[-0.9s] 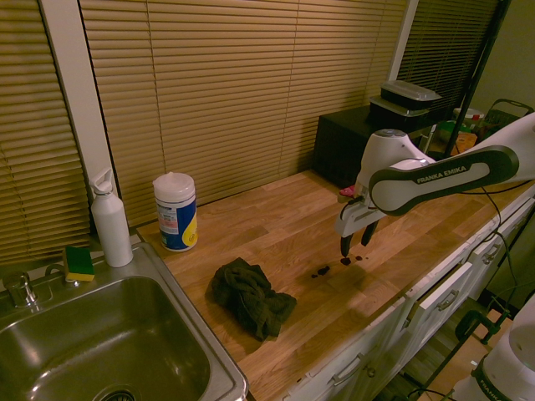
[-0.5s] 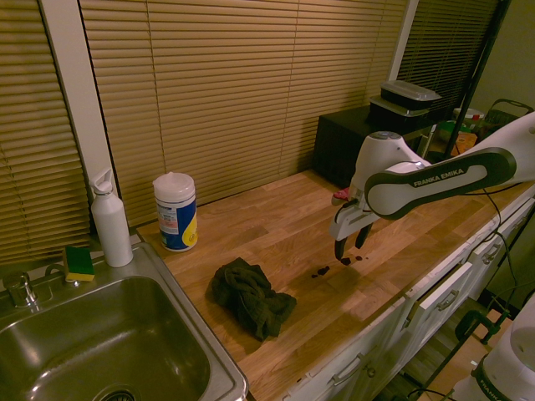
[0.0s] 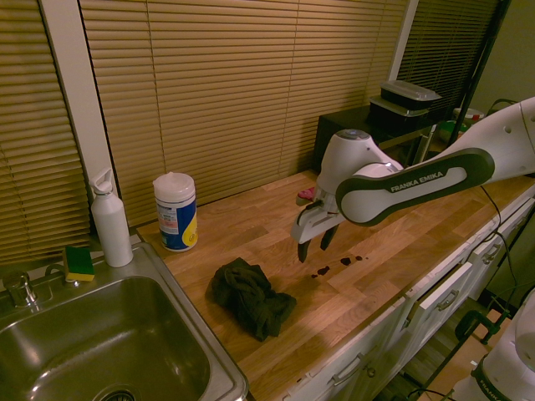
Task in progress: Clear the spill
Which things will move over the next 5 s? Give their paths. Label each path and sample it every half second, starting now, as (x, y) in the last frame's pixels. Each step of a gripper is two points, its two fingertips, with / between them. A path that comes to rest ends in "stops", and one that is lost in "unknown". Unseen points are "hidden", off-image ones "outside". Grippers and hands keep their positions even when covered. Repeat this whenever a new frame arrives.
dark green cloth: (252, 297) (252, 297) (252, 297) (252, 297) (252, 297) (257, 295) (265, 287) (278, 278) (303, 268) (328, 256) (348, 245)
gripper: (327, 246)/(306, 257) (291, 253)/(269, 265) (267, 270)/(244, 283) (264, 286)/(240, 301) (262, 288)/(242, 301) (259, 291)/(249, 297) (266, 283)/(258, 288) (283, 268)/(275, 273) (313, 257)/(305, 261) (336, 246)/(329, 250) (361, 232)/(354, 235)

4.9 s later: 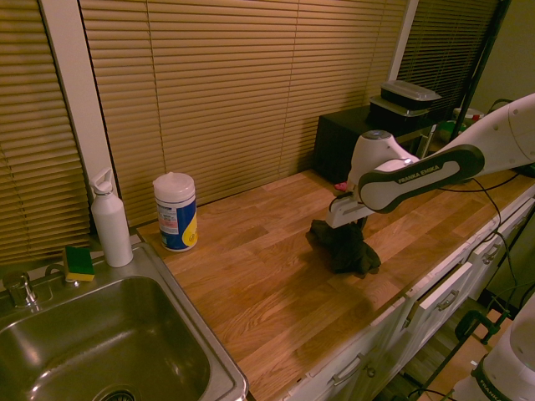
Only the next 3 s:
dark green cloth: (345, 246) (354, 241) (343, 250) (307, 271) (274, 287) (255, 299) (251, 302)
gripper: (354, 236)/(347, 239) (374, 227)/(367, 230) (346, 240)/(339, 243) (308, 263)/(300, 267) (272, 279)/(264, 284) (253, 290)/(244, 297) (252, 288)/(241, 295)

